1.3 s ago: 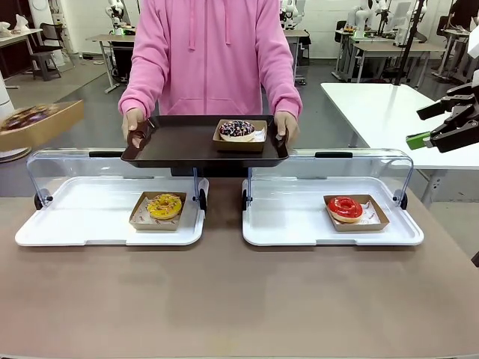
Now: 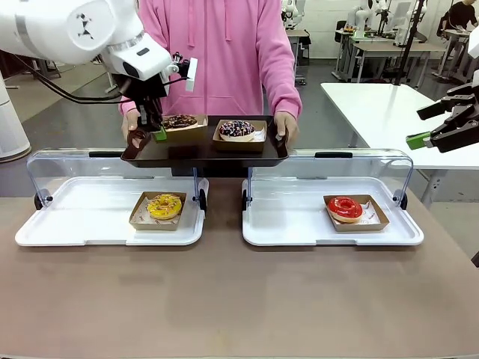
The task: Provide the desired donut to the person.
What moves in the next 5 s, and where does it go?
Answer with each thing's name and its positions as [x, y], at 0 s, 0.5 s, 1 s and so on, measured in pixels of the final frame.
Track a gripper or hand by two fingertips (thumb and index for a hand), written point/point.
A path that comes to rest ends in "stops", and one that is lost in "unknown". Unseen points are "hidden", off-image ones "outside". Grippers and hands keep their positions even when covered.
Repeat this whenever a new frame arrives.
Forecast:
dark brown serving tray: [206, 141] [206, 141] [206, 141] [206, 141] [206, 140] [207, 133] [229, 122] [282, 113] [349, 116] [388, 129] [401, 136]
boxed chocolate donut with golden sprinkles: [180, 129] [180, 132] [180, 135] [181, 136] [181, 134] [183, 128] [207, 119] [267, 114] [345, 118] [391, 130] [404, 139]
boxed chocolate donut with pink and white sprinkles: [240, 135] [240, 135] [240, 135] [240, 135] [240, 134] [239, 127] [255, 114] [293, 104] [342, 105] hidden hidden
hand on the left: [132, 129]/[129, 143] [132, 129]/[129, 143] [132, 129]/[129, 143] [134, 128]/[130, 142] [135, 128]/[132, 142] [140, 125]/[138, 137] [169, 118]/[170, 131] [244, 118]/[251, 130] [347, 128]/[345, 136] [407, 139]/[400, 148] [421, 146]/[421, 155]
hand on the right: [281, 135]/[287, 144] [281, 135]/[287, 144] [281, 135]/[287, 144] [281, 134]/[287, 144] [281, 132]/[287, 142] [278, 126]/[283, 136] [285, 111]/[292, 119] [310, 97]/[317, 100] [340, 94]/[341, 98] outside outside
robot's left gripper: [163, 137]/[163, 137] [166, 145]/[166, 142] [164, 140]/[166, 131] [159, 143]/[162, 122] [155, 143]/[158, 118] [155, 144]/[158, 119] [155, 144]/[158, 119] [153, 144]/[157, 120] [57, 138]/[65, 123] outside outside

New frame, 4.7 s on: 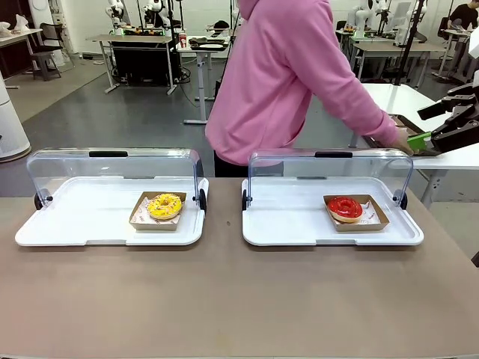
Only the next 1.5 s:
dark brown serving tray: [395, 135] [405, 137] stops
hand on the left: [418, 143]/[413, 154] [423, 147]/[427, 156] [318, 167]/[314, 177] [273, 173]/[268, 185]

